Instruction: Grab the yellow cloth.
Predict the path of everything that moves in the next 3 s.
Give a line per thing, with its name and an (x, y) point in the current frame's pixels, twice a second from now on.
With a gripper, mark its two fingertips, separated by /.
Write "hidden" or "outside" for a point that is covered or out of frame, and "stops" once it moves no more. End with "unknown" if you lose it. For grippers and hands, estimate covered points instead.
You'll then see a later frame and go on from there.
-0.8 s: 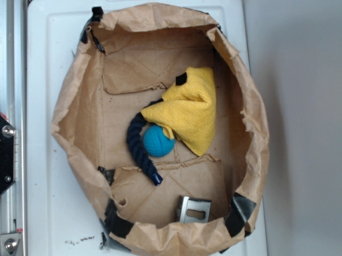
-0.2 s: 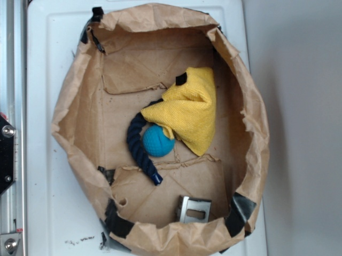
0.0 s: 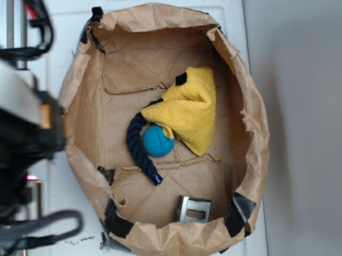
robot gripper: outside (95, 155)/(123, 145) (128, 137)/(154, 129) (160, 123)/(181, 116) (174, 123)/(191, 117) (175, 121)/(194, 115) (175, 119)/(196, 114)

